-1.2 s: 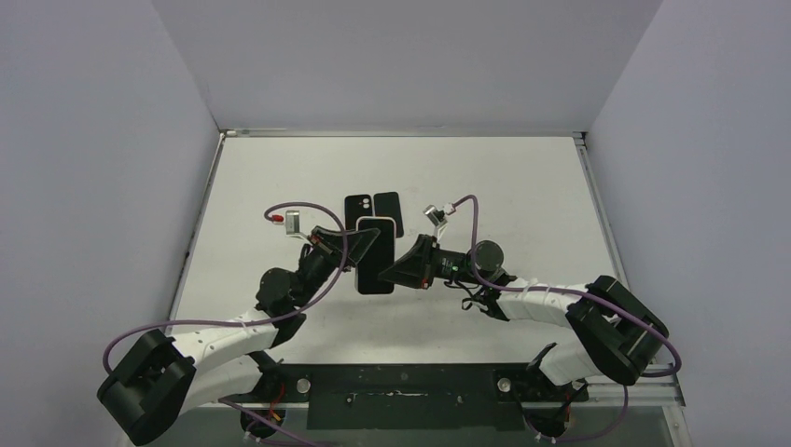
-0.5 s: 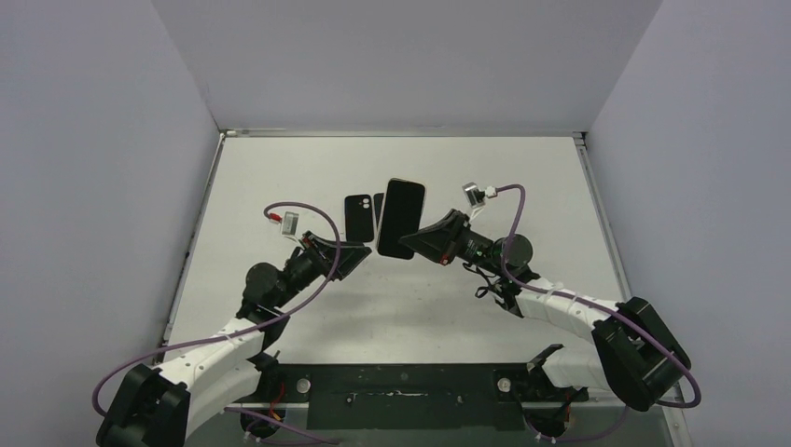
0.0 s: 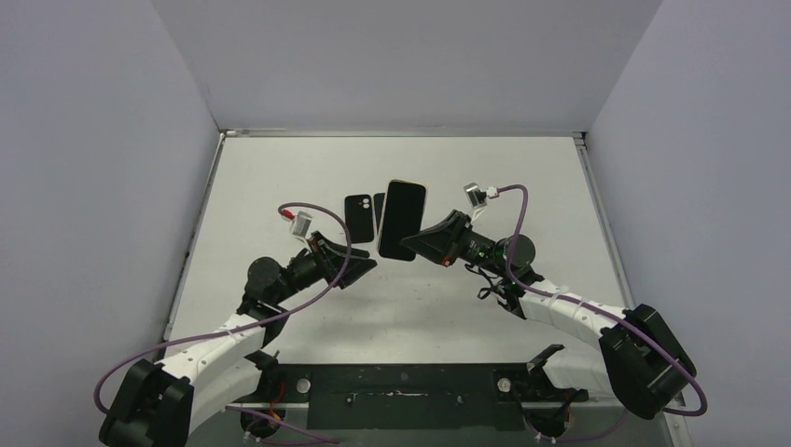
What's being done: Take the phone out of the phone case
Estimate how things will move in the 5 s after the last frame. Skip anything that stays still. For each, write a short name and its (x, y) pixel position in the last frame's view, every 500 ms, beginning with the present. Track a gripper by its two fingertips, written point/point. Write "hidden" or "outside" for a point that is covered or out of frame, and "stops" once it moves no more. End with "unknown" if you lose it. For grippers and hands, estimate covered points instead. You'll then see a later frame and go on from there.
black phone: (402, 221) (401, 222) (396, 229) (392, 232) (388, 246) (399, 253) (413, 253) (419, 251) (420, 249) (422, 246) (431, 234)
beige phone case: (402, 221) (401, 222) (396, 229) (392, 231) (378, 216) (344, 206) (329, 213) (329, 219) stops
robot's left gripper: (369, 252)/(375, 259) (377, 247)/(382, 256) (381, 243)/(385, 251) (385, 245)/(385, 247) (371, 229)/(372, 230) (339, 214)/(341, 214) (317, 225)/(319, 224) (322, 230)/(324, 229) (326, 230)/(328, 229) (320, 231)/(335, 223) (291, 218)/(317, 209)
robot's right gripper: (402, 239)/(402, 237) (401, 241)/(401, 240) (397, 249)/(397, 247) (391, 254)/(391, 252) (390, 264)/(391, 262) (402, 271)/(403, 269) (418, 270)/(420, 268) (424, 267)/(427, 265) (424, 265)/(426, 263) (425, 264)/(427, 262) (436, 247)/(438, 247)

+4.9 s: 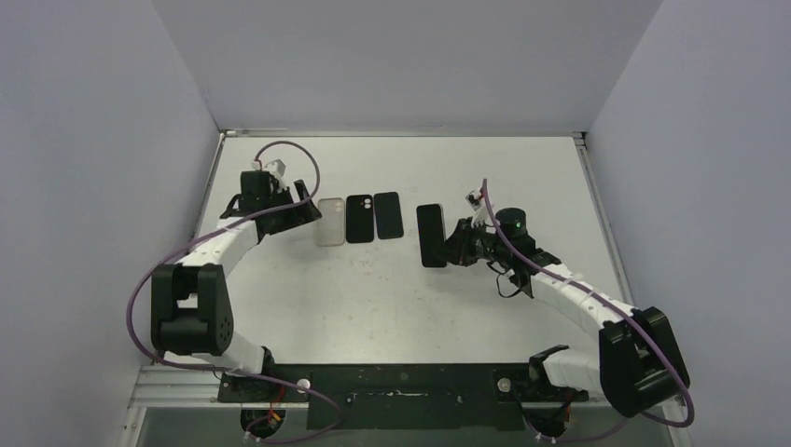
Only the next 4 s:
black phone: (431, 236) (431, 219) (423, 205) (416, 207) (415, 210) stops
robot's left gripper: (294, 223)/(319, 214) (297, 212)/(332, 214) (286, 218)/(325, 223) (287, 219)/(326, 224) (287, 219)/(326, 225) (287, 219)/(326, 225) (287, 219)/(326, 225) (287, 219)/(326, 225) (260, 219)/(303, 223)
robot's right gripper: (434, 251)/(437, 250) (433, 232)/(436, 232) (424, 218)/(426, 219) (416, 218)/(418, 219) (413, 220)/(424, 224) (419, 213)/(435, 215) (412, 215)/(427, 217) (416, 220)/(439, 221) (479, 194)/(519, 194)

